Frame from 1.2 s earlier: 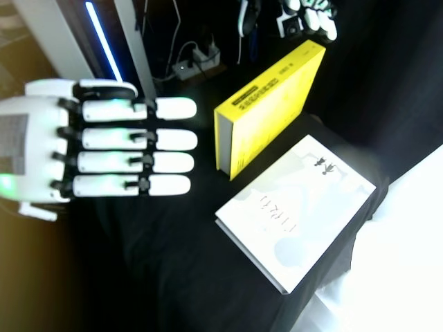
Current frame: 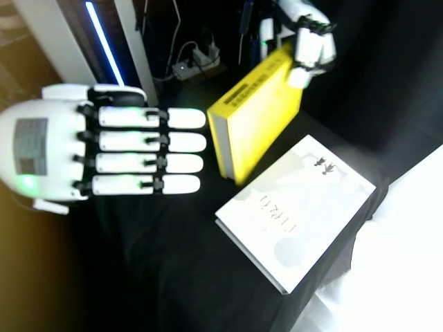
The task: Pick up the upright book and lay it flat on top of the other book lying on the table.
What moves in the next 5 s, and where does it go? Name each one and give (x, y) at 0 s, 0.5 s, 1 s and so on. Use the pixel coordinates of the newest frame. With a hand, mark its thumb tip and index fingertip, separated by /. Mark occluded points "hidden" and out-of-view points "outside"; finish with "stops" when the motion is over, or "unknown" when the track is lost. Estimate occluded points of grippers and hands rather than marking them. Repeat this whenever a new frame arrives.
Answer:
yellow book: (258, 113) (245, 107) (232, 101) (230, 102) (227, 104) (234, 97) (247, 101) (267, 121) (286, 141) (296, 153) (298, 153)
left robot hand: (145, 98)/(205, 118) (171, 65)/(224, 63) (197, 31)/(244, 7) (195, 46)/(235, 34) (193, 61)/(227, 61) (183, 45)/(226, 38) (189, 45)/(239, 34) (219, 81)/(269, 75) (250, 116)/(300, 116) (264, 142)/(310, 148) (260, 151)/(305, 165)
right robot hand: (265, 57)/(293, 84) (254, 45)/(282, 70) (244, 33)/(270, 55) (235, 29)/(288, 38) (227, 24)/(306, 21) outside outside outside outside (238, 27)/(323, 5) (239, 28)/(324, 6)

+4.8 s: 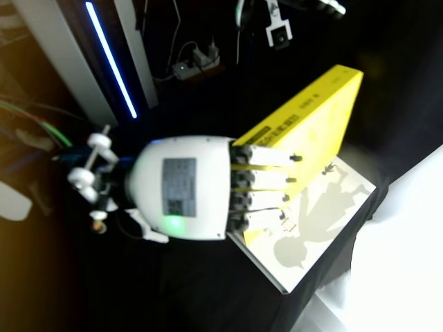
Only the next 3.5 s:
yellow book: (294, 151) (305, 156) (303, 155) (301, 140) (300, 124) (302, 156) (290, 187) (290, 187)
left robot hand: (256, 149)/(299, 160) (267, 154)/(313, 172) (262, 151)/(307, 168) (243, 154)/(298, 186) (224, 157)/(289, 203) (235, 156)/(305, 211) (226, 143)/(303, 185) (175, 68)/(263, 94)

